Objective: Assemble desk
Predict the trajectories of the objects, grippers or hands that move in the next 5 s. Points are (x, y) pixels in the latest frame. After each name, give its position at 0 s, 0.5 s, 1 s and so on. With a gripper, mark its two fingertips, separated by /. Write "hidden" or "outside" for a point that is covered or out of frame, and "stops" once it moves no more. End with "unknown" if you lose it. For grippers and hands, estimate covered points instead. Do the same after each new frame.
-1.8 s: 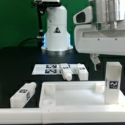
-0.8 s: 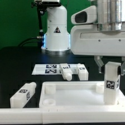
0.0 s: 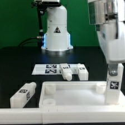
gripper: (111, 70)/(114, 74) (109, 69)/(119, 75) (103, 70)/outside (107, 71)/(123, 72) (109, 70)/(119, 72) (114, 69)/(117, 73) (114, 69)/(116, 73) (111, 53)/(119, 57) (110, 54)/(119, 57) (97, 51)/(115, 51) (94, 52)/(117, 51)

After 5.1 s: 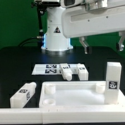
gripper: (92, 52)/(117, 50) (91, 53)/(116, 50) (90, 54)/(115, 52) (85, 60)/(108, 58) (83, 62)/(105, 60) (83, 61)/(103, 58) (79, 59)/(99, 58) (79, 65)/(97, 64) (75, 67)/(93, 67) (75, 68)/(92, 70) (75, 68)/(92, 70)

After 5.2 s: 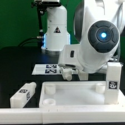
white desk leg: (82, 72) (82, 72) (81, 66) (80, 61) (79, 56) (74, 53) (69, 55) (61, 56) (53, 61) (46, 68) (45, 74)
gripper: (76, 69)/(93, 71) (76, 71)/(93, 74) (80, 72)/(88, 74) (76, 56)/(84, 57) (75, 53)/(84, 53) (70, 45)/(80, 44) (62, 39)/(73, 38) (51, 39)/(63, 39) (48, 45)/(59, 45) (38, 54)/(50, 54) (40, 60)/(52, 60)

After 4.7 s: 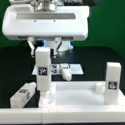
white desk leg: (112, 84) (112, 84) (111, 84) (110, 84) (110, 84) (110, 84) (112, 84) (113, 84) stops
white desk leg: (44, 71) (46, 76) (47, 81) (46, 82) (45, 82) (45, 82) (46, 82) (48, 83) stops
white desk top: (81, 96) (81, 96) (79, 96) (78, 96) (78, 96) (78, 96) (80, 96) stops
gripper: (38, 56)/(50, 56) (41, 62)/(53, 62) (43, 66)/(55, 66) (42, 69)/(53, 70) (29, 66)/(55, 66) (36, 72)/(61, 70) (42, 72)/(53, 72) (47, 72)/(50, 73) (49, 71)/(49, 74) (41, 70)/(58, 71) (40, 72)/(66, 70)

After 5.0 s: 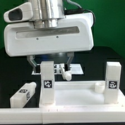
gripper: (40, 72)/(66, 70) (45, 71)/(55, 72) (49, 71)/(53, 73) (44, 71)/(52, 72) (34, 71)/(58, 71) (35, 73)/(61, 70) (44, 72)/(55, 72) (51, 71)/(57, 74) (55, 70)/(54, 74) (58, 69)/(59, 76) (49, 71)/(64, 75)

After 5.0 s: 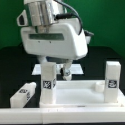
white desk leg: (112, 83) (112, 83) (112, 83) (113, 84) (113, 84) (113, 84) (113, 84) (113, 84) (113, 84) (114, 81) (116, 75)
white desk leg: (49, 83) (49, 83) (49, 83) (49, 83) (49, 84) (48, 84) (48, 84) (48, 84) (48, 84) (49, 81) (51, 76)
white desk top: (81, 95) (81, 95) (81, 95) (81, 96) (81, 96) (81, 96) (81, 96) (81, 96) (81, 96) (81, 94) (83, 89)
gripper: (49, 71)/(64, 75) (39, 72)/(61, 74) (47, 72)/(53, 74) (52, 71)/(49, 74) (55, 68)/(49, 73) (65, 55)/(61, 61) (73, 64)/(72, 71) (78, 66)/(77, 75) (78, 80)/(79, 89) (81, 83)/(81, 90) (81, 83)/(82, 84)

